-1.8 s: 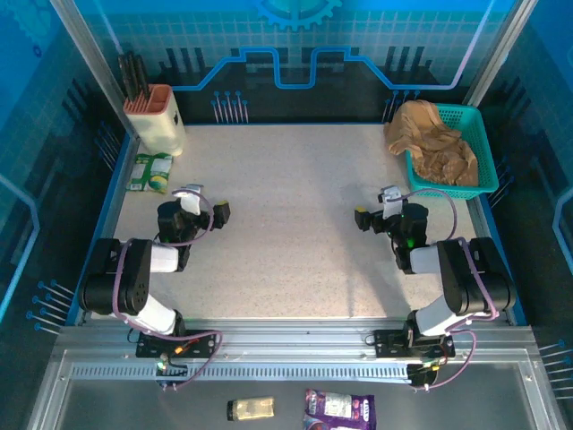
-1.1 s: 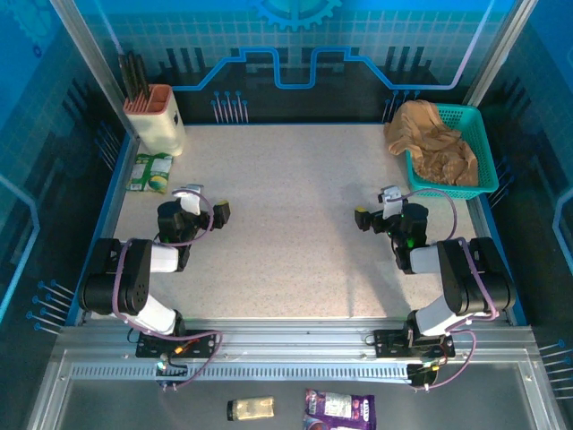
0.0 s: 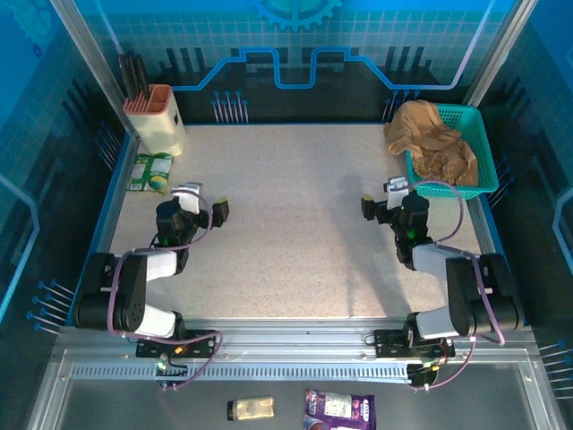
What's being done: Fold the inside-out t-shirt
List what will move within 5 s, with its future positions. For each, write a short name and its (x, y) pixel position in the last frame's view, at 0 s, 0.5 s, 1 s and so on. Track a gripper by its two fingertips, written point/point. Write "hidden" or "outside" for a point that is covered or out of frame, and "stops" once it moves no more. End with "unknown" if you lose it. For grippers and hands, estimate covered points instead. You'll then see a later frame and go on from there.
tan t-shirt: (432, 145) (432, 145) (432, 145) (432, 145) (429, 143) (425, 134) (382, 134) (319, 166) (309, 198) stops
robot's left gripper: (196, 195)/(224, 199) (179, 183)/(210, 181) (175, 175)/(207, 172) (182, 191)/(213, 190) (182, 191)/(213, 190) (183, 187)/(213, 185) (206, 177)/(231, 173) (217, 175)/(240, 171) (232, 185)/(252, 181) (271, 186)/(285, 184) (277, 193)/(291, 191)
robot's right gripper: (368, 196)/(398, 191) (379, 163)/(410, 161) (394, 155)/(419, 160) (412, 147)/(420, 168) (412, 140)/(413, 149) (428, 114)/(428, 115) (389, 64)/(389, 64) (348, 90)/(348, 90) (368, 173)/(374, 178) (329, 226)/(338, 227) (323, 232)/(332, 233)

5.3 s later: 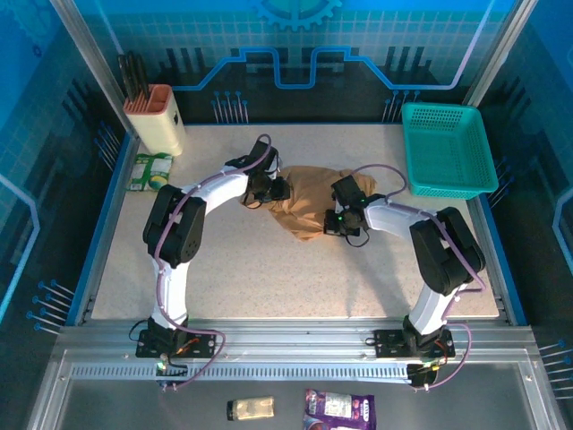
tan t-shirt: (309, 198) (303, 196) (313, 151) (319, 122) (316, 93) (307, 165) (309, 207) (309, 207) (307, 206) stops
robot's left gripper: (280, 197)/(286, 196) (271, 165)/(271, 165) (244, 85)/(244, 85) (255, 95)/(255, 95) (251, 51)/(251, 51) (284, 214)/(288, 217) (303, 213)/(310, 218) (286, 209)/(291, 220) (279, 204)/(282, 215) (281, 199)/(281, 199) (288, 176)/(288, 176)
robot's right gripper: (329, 230)/(330, 230) (345, 179)/(345, 179) (404, 97)/(404, 97) (394, 78)/(394, 78) (405, 48)/(406, 49) (373, 179)/(373, 179) (362, 230)/(373, 233) (352, 232)/(363, 234) (352, 229)/(363, 231) (348, 231)/(359, 233) (319, 240)/(328, 240)

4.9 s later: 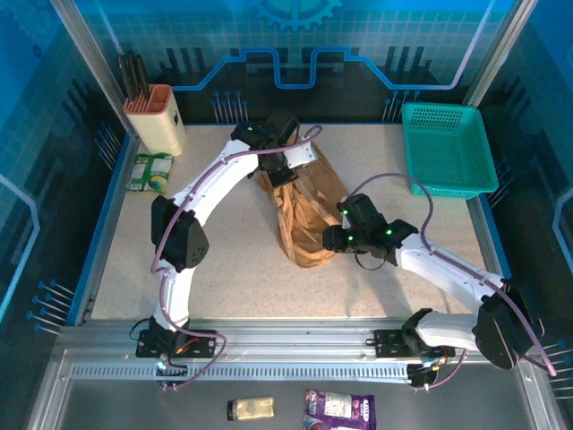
tan t-shirt: (305, 202) (306, 205) (305, 210) (304, 215) (304, 216) (306, 205) (302, 206) (301, 208) stops
robot's left gripper: (287, 177)/(287, 178) (289, 187)/(289, 187) (281, 192)/(281, 192) (281, 194)/(295, 210) (302, 199)/(312, 207) (306, 166)/(307, 166) (299, 174)/(300, 174) (299, 189)/(300, 190) (288, 182)/(289, 182) (299, 176)/(299, 177) (306, 187)/(306, 187)
robot's right gripper: (326, 239)/(335, 239) (312, 225)/(329, 224) (334, 203)/(334, 203) (321, 181)/(321, 181) (321, 181)/(321, 181) (358, 175)/(362, 175) (330, 218)/(330, 218) (302, 235)/(302, 234) (319, 202)/(319, 202) (292, 211)/(300, 208) (253, 204)/(273, 197)

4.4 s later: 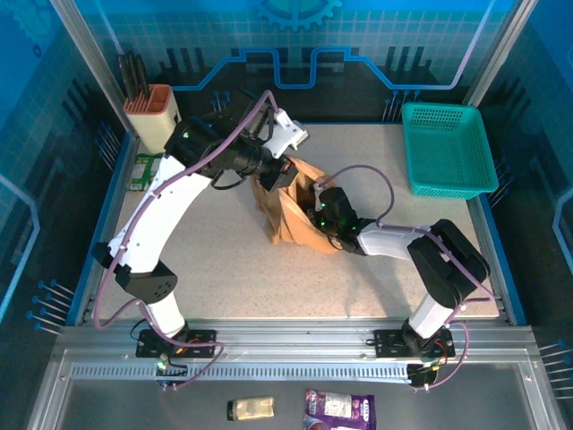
tan t-shirt: (299, 204) (297, 208) (295, 211) (294, 214) (296, 207) (309, 203) (306, 207) (304, 210) (290, 226) (286, 237) (284, 241)
robot's left gripper: (294, 177)/(294, 177) (307, 185)/(307, 186) (283, 178)/(283, 179) (235, 175)/(235, 175) (248, 189)/(248, 189) (234, 192)/(234, 192) (215, 185)/(215, 184) (222, 187)/(222, 187) (217, 193)/(229, 186) (267, 228)/(277, 227) (262, 252)/(274, 250)
robot's right gripper: (303, 209)/(309, 207) (258, 198)/(275, 192) (266, 213)/(282, 206) (312, 222)/(313, 221) (304, 202)/(305, 201) (320, 191)/(322, 191) (358, 195)/(359, 195) (337, 173)/(338, 173) (292, 224)/(302, 218) (292, 246)/(300, 242) (285, 254)/(293, 251)

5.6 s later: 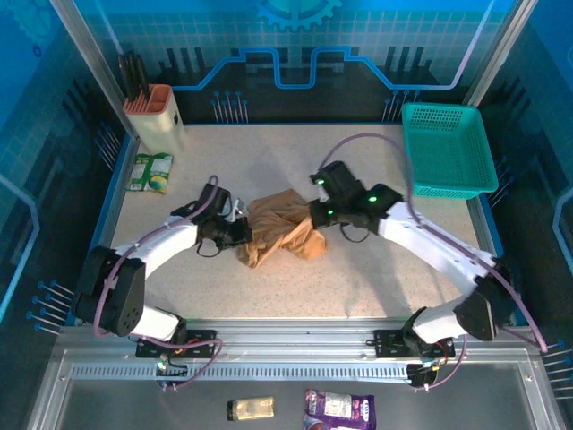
tan t-shirt: (281, 228) (288, 233) (303, 239) (312, 244) (312, 244) (312, 244) (335, 219) (324, 167) (324, 185) (310, 117) (314, 184)
robot's left gripper: (252, 240)/(252, 240) (230, 228)/(230, 228) (218, 228)/(225, 224) (263, 225)/(274, 224) (318, 226)/(329, 229) (316, 239)/(316, 239) (282, 192)/(282, 192) (209, 123)/(209, 123) (216, 148)/(216, 148) (205, 83)/(205, 83) (225, 224)/(232, 220)
robot's right gripper: (314, 213)/(315, 213) (373, 237)/(374, 237) (383, 245)/(388, 245) (348, 231)/(361, 231) (344, 238)/(364, 237) (366, 242)/(367, 242) (394, 193)/(395, 193) (421, 144)/(422, 144) (407, 140)/(407, 140) (409, 93)/(410, 93) (394, 206)/(409, 210)

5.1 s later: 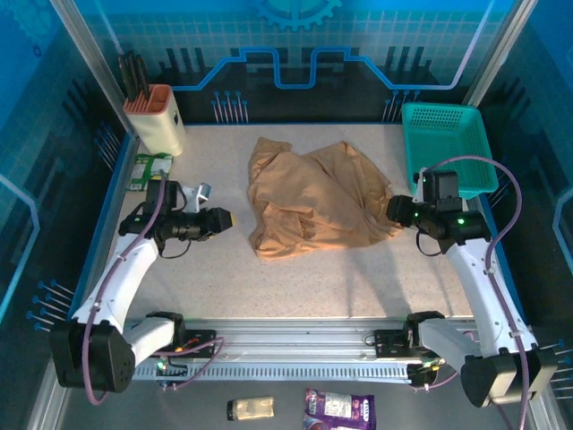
tan t-shirt: (315, 200) (315, 200) (315, 200) (311, 200) (308, 201) (310, 197) (313, 192) (312, 216) (310, 239) stops
robot's left gripper: (227, 226)/(235, 222) (255, 229)/(266, 228) (253, 231)/(262, 231) (245, 231)/(245, 231) (233, 223)/(233, 223) (232, 223)/(232, 223) (192, 175)/(192, 175) (187, 159)/(187, 158) (213, 206)/(224, 202) (219, 224)/(231, 222) (225, 223)/(230, 222)
robot's right gripper: (392, 207)/(408, 211) (374, 220)/(389, 223) (374, 225)/(392, 228) (378, 220)/(392, 223) (354, 216)/(364, 216) (360, 229)/(361, 229) (414, 170)/(414, 170) (428, 185)/(429, 186) (395, 202)/(406, 204) (387, 222)/(398, 224) (383, 226)/(395, 228)

